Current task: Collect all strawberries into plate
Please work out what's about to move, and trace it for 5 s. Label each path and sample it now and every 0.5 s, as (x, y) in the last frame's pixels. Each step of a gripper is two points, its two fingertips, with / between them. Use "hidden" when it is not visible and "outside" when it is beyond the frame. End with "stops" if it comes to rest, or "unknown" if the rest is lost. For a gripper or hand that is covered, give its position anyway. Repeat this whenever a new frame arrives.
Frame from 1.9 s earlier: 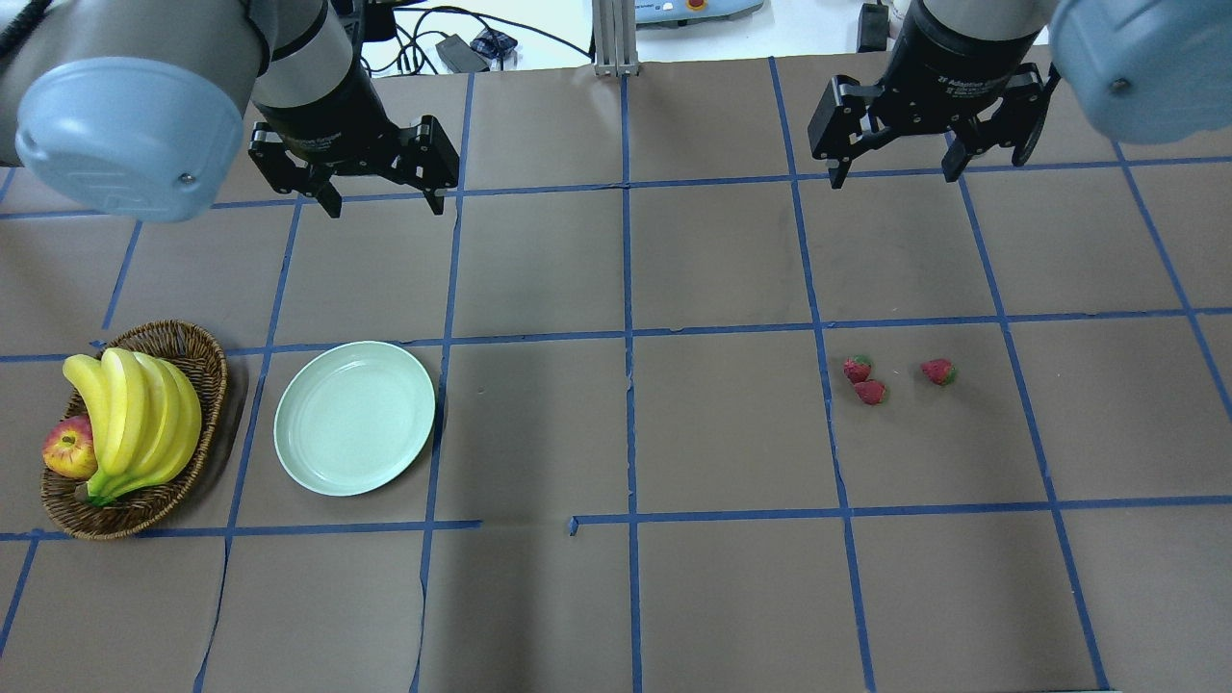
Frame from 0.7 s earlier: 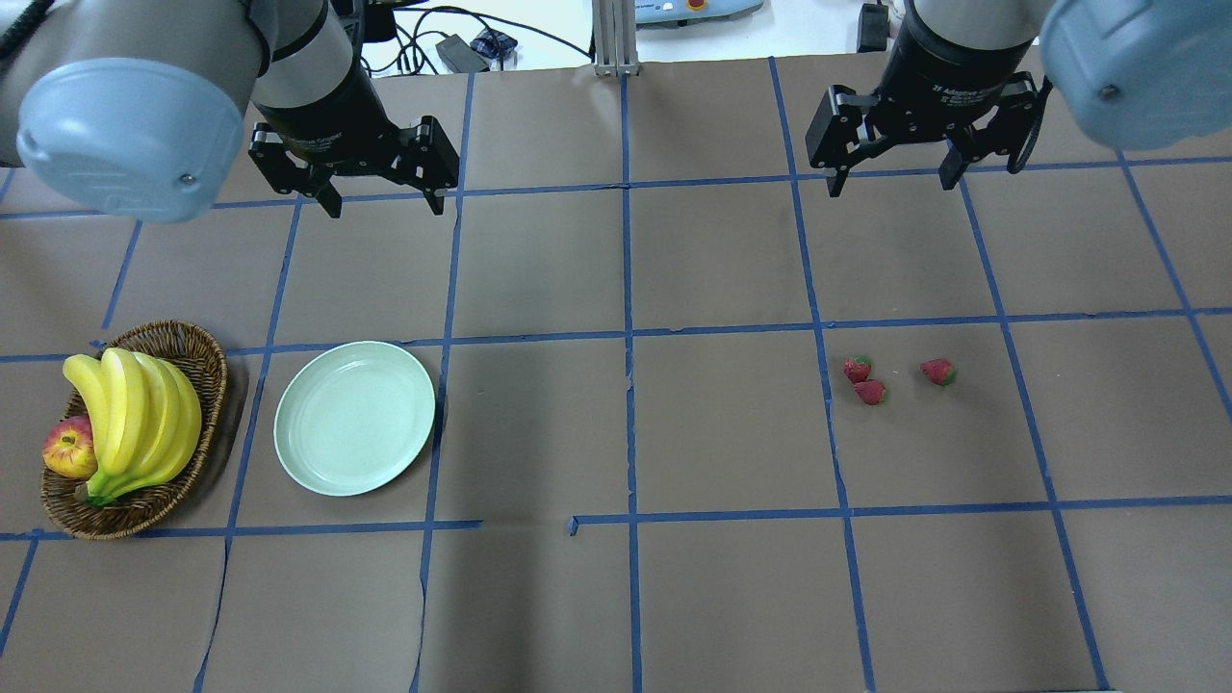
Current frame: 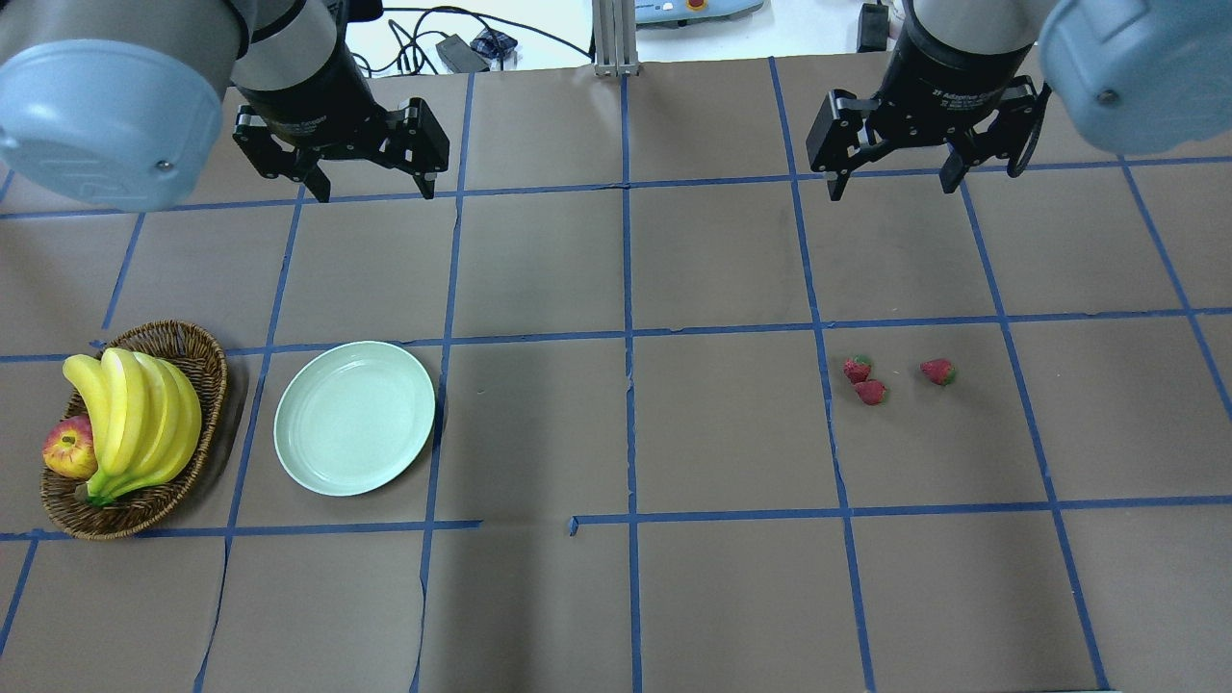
robot's left gripper: (325, 188)/(420, 183) (293, 173)/(390, 168) (298, 182)/(393, 175) (323, 188)/(414, 170) (333, 213)/(424, 206) (305, 227)/(400, 231) (307, 237)/(401, 241) (310, 245)/(404, 249) stops
robot's right gripper: (836, 191)/(940, 186) (835, 192)/(939, 186) (834, 190)/(937, 184) (833, 189)/(936, 184) (833, 189)/(936, 184) (832, 197)/(930, 191) (839, 257)/(921, 250) (898, 344)/(970, 334) (914, 367)/(984, 360) (909, 375)/(974, 368) (928, 368)/(953, 365)

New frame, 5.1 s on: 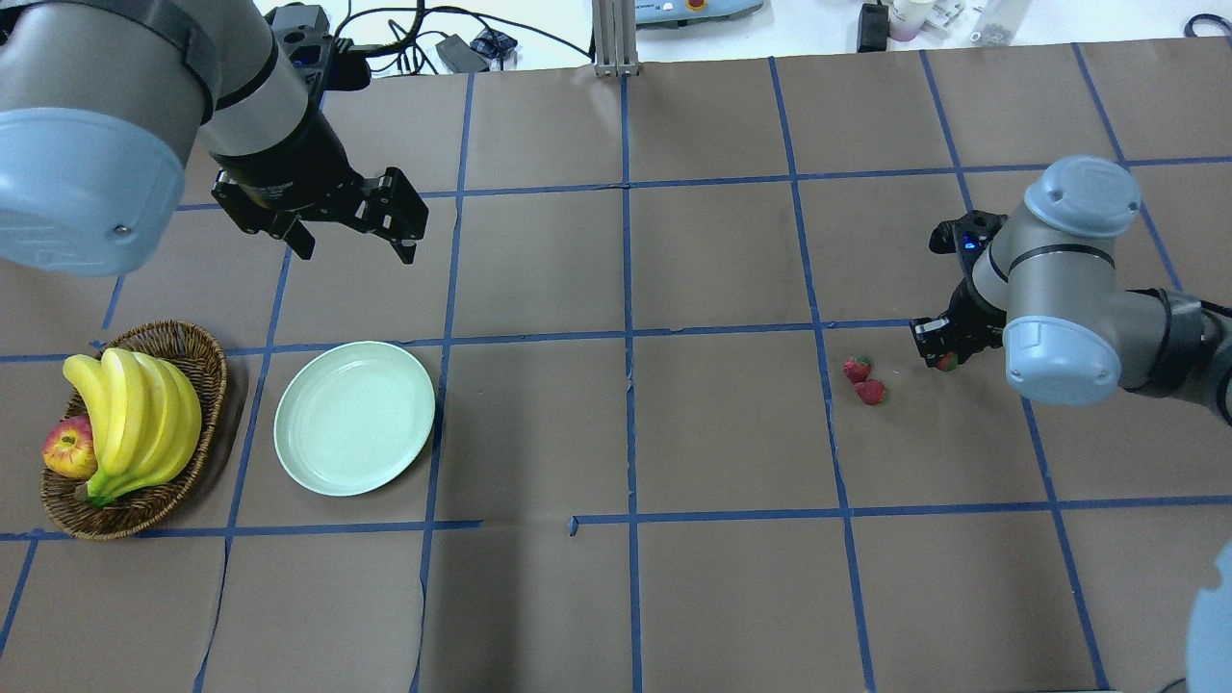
red strawberry: (943, 358) (816, 350) (689, 342) (619, 365) (612, 370) (613, 365) stops
robot's right gripper: (929, 360)/(954, 357) (836, 306)/(862, 304) (677, 331)/(703, 333) (606, 367)/(631, 370) (602, 373)/(626, 376) (591, 358)/(650, 366) (682, 301)/(751, 313) (798, 320)/(869, 320) (819, 365)/(884, 357) (825, 370)/(884, 362) (838, 355)/(863, 353)

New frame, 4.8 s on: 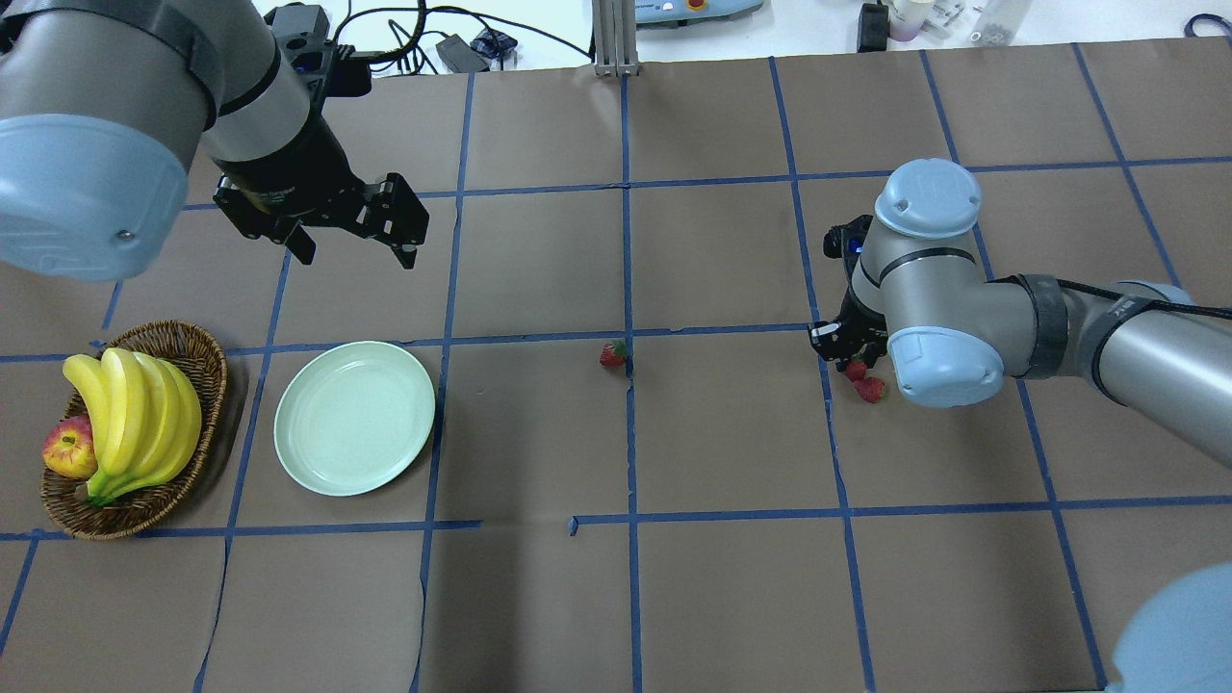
red strawberry: (855, 368) (822, 329) (672, 350) (572, 371) (546, 380) stops
red strawberry: (872, 389) (862, 387) (860, 387) hidden hidden (860, 387) (860, 387) (860, 387) (860, 387) (851, 384) (788, 364)
robot's right gripper: (841, 363)/(865, 361) (794, 316)/(819, 317) (641, 339)/(665, 344) (558, 364)/(582, 369) (538, 373)/(562, 378) (525, 354)/(586, 367) (653, 334)/(727, 346) (799, 376)/(871, 370) (841, 389)/(905, 382) (840, 387)/(891, 381) (821, 365)/(846, 364)

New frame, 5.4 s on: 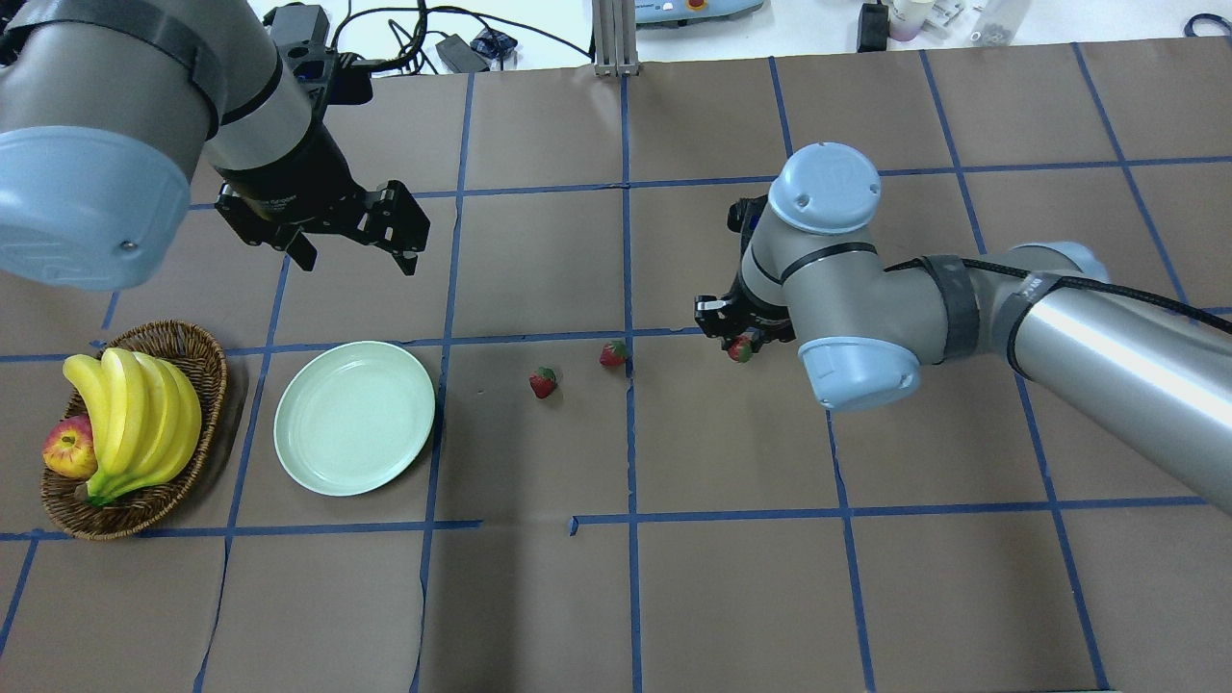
red strawberry: (739, 348) (598, 335) (517, 352) (483, 404) (462, 416) (452, 418) stops
robot's left gripper: (316, 263)/(409, 266) (316, 263)/(408, 266) (316, 264)/(409, 267) (316, 265)/(409, 267) (316, 264)/(408, 267) (315, 263)/(407, 266) (327, 268)/(419, 268) (404, 289)/(491, 286) (516, 316)/(593, 305) (567, 368)/(635, 359) (579, 362)/(640, 354)
robot's right gripper: (729, 342)/(755, 344) (577, 323)/(601, 330) (492, 358)/(515, 367) (475, 393)/(500, 401) (462, 382)/(529, 403) (572, 351)/(647, 365) (763, 296)/(844, 295) (837, 255)/(934, 247) (861, 214)/(966, 205) stops

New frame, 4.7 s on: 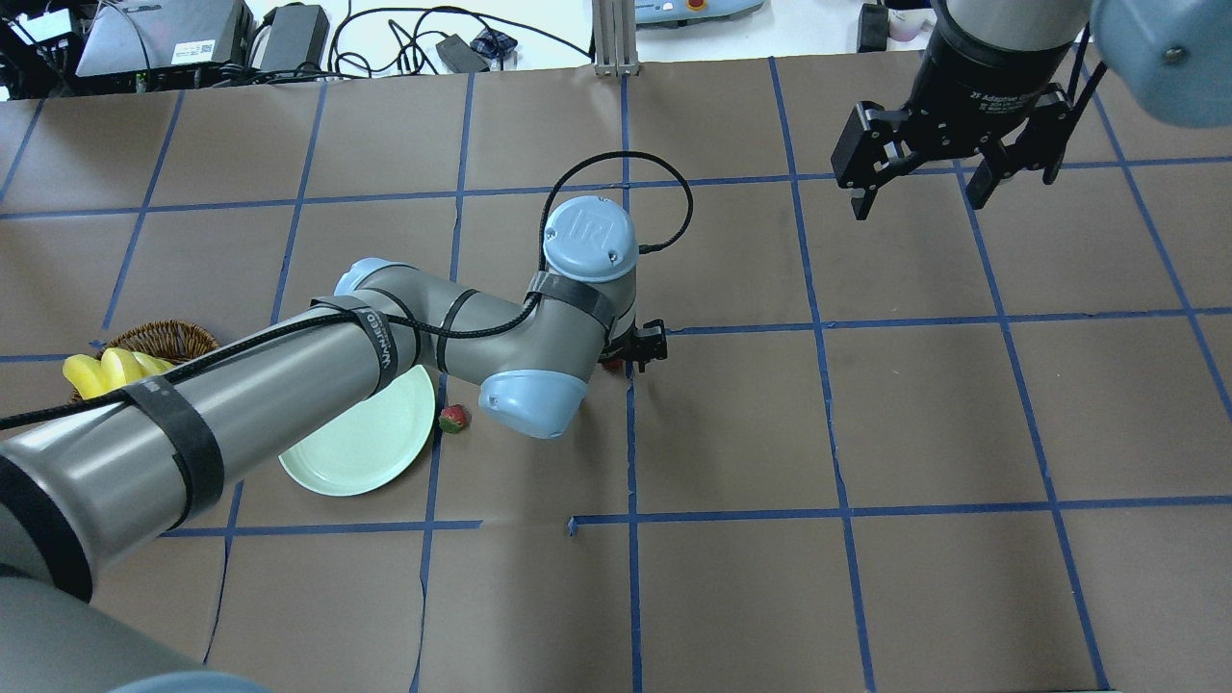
red strawberry: (614, 356) (614, 356) (613, 354) (561, 336) (423, 351) (390, 382) (356, 414) (345, 425) stops
red strawberry: hidden hidden hidden hidden (543, 383) (543, 383) (543, 383) (544, 382) (547, 381) (535, 381) (447, 395)
robot's left gripper: (571, 370)/(637, 362) (584, 355)/(642, 348) (603, 354)/(628, 351) (558, 325)/(585, 324) (406, 351)/(433, 355) (340, 403)/(370, 408) (355, 377)/(424, 387) (469, 375)/(537, 373) (519, 383)/(576, 380) (533, 366)/(558, 366) (438, 353)/(463, 355)

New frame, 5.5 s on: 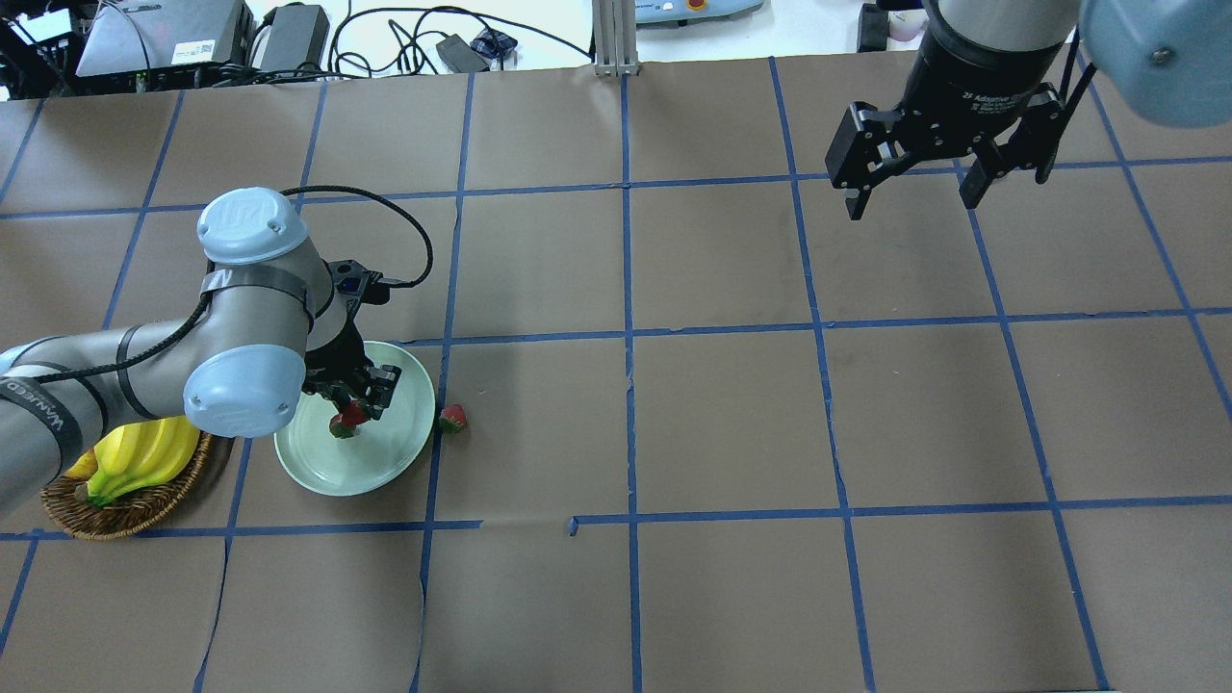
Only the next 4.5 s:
red strawberry: (354, 410) (377, 394) hidden hidden hidden hidden hidden hidden hidden hidden
red strawberry: (452, 418) (452, 418) (452, 418) (452, 418) (452, 418) (452, 418) (452, 418) hidden hidden (391, 414)
robot's left gripper: (351, 405)/(379, 409) (342, 379)/(410, 386) (406, 395)/(476, 373) (414, 419)/(469, 373) (436, 429)/(474, 372) (440, 436)/(474, 385) (448, 428)/(463, 408) (438, 393)/(454, 373) (386, 419)/(404, 401) (374, 413)/(421, 364)

